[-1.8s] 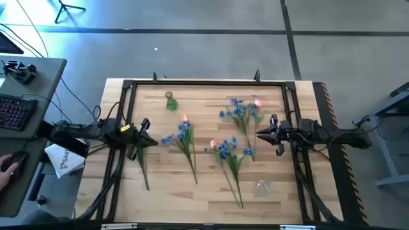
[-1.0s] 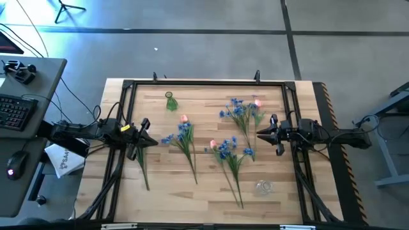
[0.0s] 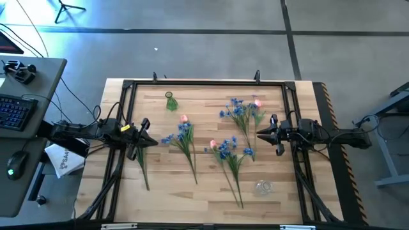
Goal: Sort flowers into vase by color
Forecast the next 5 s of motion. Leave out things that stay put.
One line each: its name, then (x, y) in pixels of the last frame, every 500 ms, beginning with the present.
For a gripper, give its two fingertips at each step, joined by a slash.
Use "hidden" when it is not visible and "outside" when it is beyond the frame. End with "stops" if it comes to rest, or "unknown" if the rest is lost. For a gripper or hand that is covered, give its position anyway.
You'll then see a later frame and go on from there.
blue cornflower bunch: (240, 119) (240, 119) (240, 119) (240, 119) (240, 119) (240, 119) (240, 119) (240, 119) (240, 119) (231, 116) (215, 119)
robot's left gripper: (158, 144)/(158, 144) (158, 144)/(158, 144) (158, 140)/(158, 140) (156, 145)/(156, 145) (157, 144)/(157, 144) (158, 139)/(158, 139) (160, 132)/(160, 132) (161, 129)/(161, 129) stops
robot's right gripper: (257, 136)/(256, 133) (257, 136)/(256, 133) (257, 136)/(256, 133) (257, 134)/(256, 131) (257, 133)/(257, 130) (275, 122)/(274, 119) (250, 120)/(251, 118) (244, 134)/(250, 131) (244, 140)/(249, 137) (241, 132)/(242, 132) (220, 127)/(220, 127)

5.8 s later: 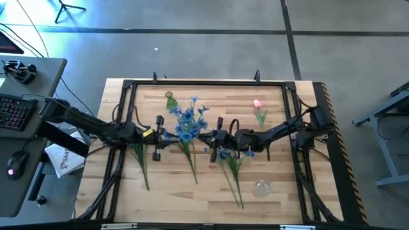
blue cornflower bunch: (189, 124) (188, 127) (185, 130) (182, 132) (173, 117) (161, 90) (152, 70) (159, 73) (165, 74) stops
robot's left gripper: (181, 138)/(180, 141) (197, 132)/(197, 144) (205, 135)/(205, 144) (201, 140)/(201, 140) (170, 98)/(170, 98) (162, 76)/(162, 76) (164, 76)/(164, 76) (163, 80)/(167, 84) (148, 85)/(153, 92) (141, 93)/(146, 100) (158, 116)/(158, 125)
robot's right gripper: (196, 136)/(196, 136) (197, 138)/(197, 138) (197, 140)/(197, 140) (199, 140)/(200, 136) (206, 139)/(211, 131) (203, 140)/(207, 133) (203, 140)/(207, 133) (204, 140)/(208, 133) (204, 142)/(208, 134) (226, 143)/(231, 137) (230, 164)/(235, 159)

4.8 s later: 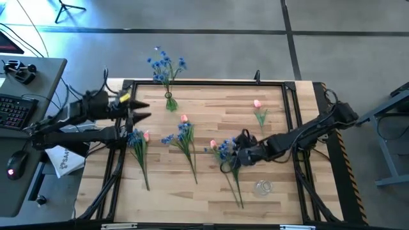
pink tulip: (221, 164) (221, 164) (221, 164) (221, 164) (221, 164) (208, 164) (200, 165) (230, 169) (260, 173) (264, 168) (263, 180)
robot's left gripper: (151, 107)/(153, 115) (166, 126)/(164, 137) (177, 141)/(178, 151) (179, 142)/(180, 152) (179, 142)/(180, 152) (179, 142)/(180, 152) (179, 142)/(180, 152) (182, 142)/(183, 152) stops
robot's right gripper: (228, 154)/(233, 149) (230, 168)/(236, 163) (221, 178)/(227, 172) (219, 171)/(225, 166) (221, 167)/(222, 166) (210, 165)/(210, 165) (202, 166)/(202, 166) (235, 181)/(235, 181) (265, 177)/(265, 177) (263, 172)/(263, 172) (267, 180)/(266, 173)

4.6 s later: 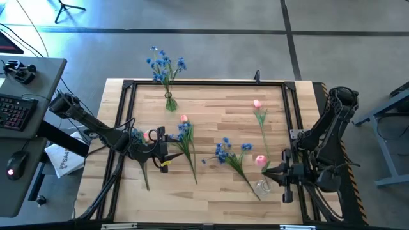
pink tulip: (263, 167) (263, 183) (260, 176) (260, 176) (260, 176) (260, 176) (259, 175) (257, 174) (256, 175) (251, 167) (238, 146)
clear glass vase: (263, 188) (263, 188) (263, 188) (263, 188) (263, 188) (263, 188) (262, 188) (260, 187) (260, 187) (256, 179) (245, 156)
robot's right gripper: (263, 172)/(263, 171) (270, 183)/(269, 177) (274, 172)/(274, 170) (255, 148)/(255, 146) (259, 154)/(261, 148) (279, 190)/(283, 186) (265, 202)/(274, 193) (264, 195)/(272, 186) (255, 187)/(263, 177) (255, 184)/(260, 178) (242, 143)/(249, 138)

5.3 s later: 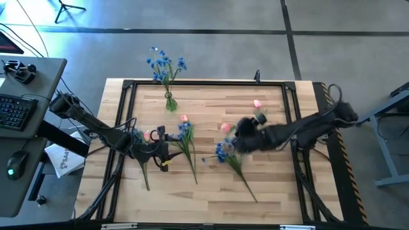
blue cornflower bunch: (233, 161) (233, 161) (233, 161) (233, 161) (233, 161) (233, 161) (225, 166) (215, 168) (205, 166) (196, 164) (191, 160)
pink tulip: (231, 134) (230, 113) (230, 92) (230, 88) stops
clear glass vase: (238, 142) (238, 126) (238, 109) (238, 106) stops
robot's left gripper: (182, 141)/(183, 151) (182, 141)/(183, 151) (182, 141)/(183, 151) (181, 141)/(182, 151) (181, 141)/(182, 151) (182, 139)/(183, 149) (182, 134)/(184, 144) (182, 136)/(184, 145) (184, 139)/(185, 148) (200, 155)/(199, 166) (202, 152)/(201, 164)
robot's right gripper: (235, 124)/(242, 119) (234, 101)/(240, 97) (232, 102)/(240, 98) (240, 105)/(248, 101) (245, 130)/(253, 124) (240, 183)/(247, 176) (238, 180)/(241, 176) (228, 170)/(228, 170) (216, 163)/(216, 163) (203, 160)/(203, 160) (202, 158)/(202, 158)

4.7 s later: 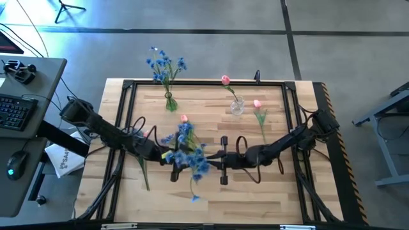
blue cornflower bunch: (192, 163) (190, 158) (188, 156) (185, 145) (165, 111) (151, 83) (157, 79) (158, 78) (160, 82) (161, 85) (162, 88)
robot's left gripper: (200, 153)/(199, 164) (204, 151)/(202, 163) (203, 158)/(203, 162) (193, 140)/(193, 140) (160, 96)/(160, 97) (160, 81)/(160, 81) (162, 78)/(162, 78) (166, 80)/(166, 80) (161, 81)/(165, 85) (154, 86)/(159, 92) (139, 90)/(144, 95)
robot's right gripper: (202, 159)/(202, 159) (202, 157)/(202, 156) (202, 155)/(202, 155) (210, 150)/(212, 143) stops

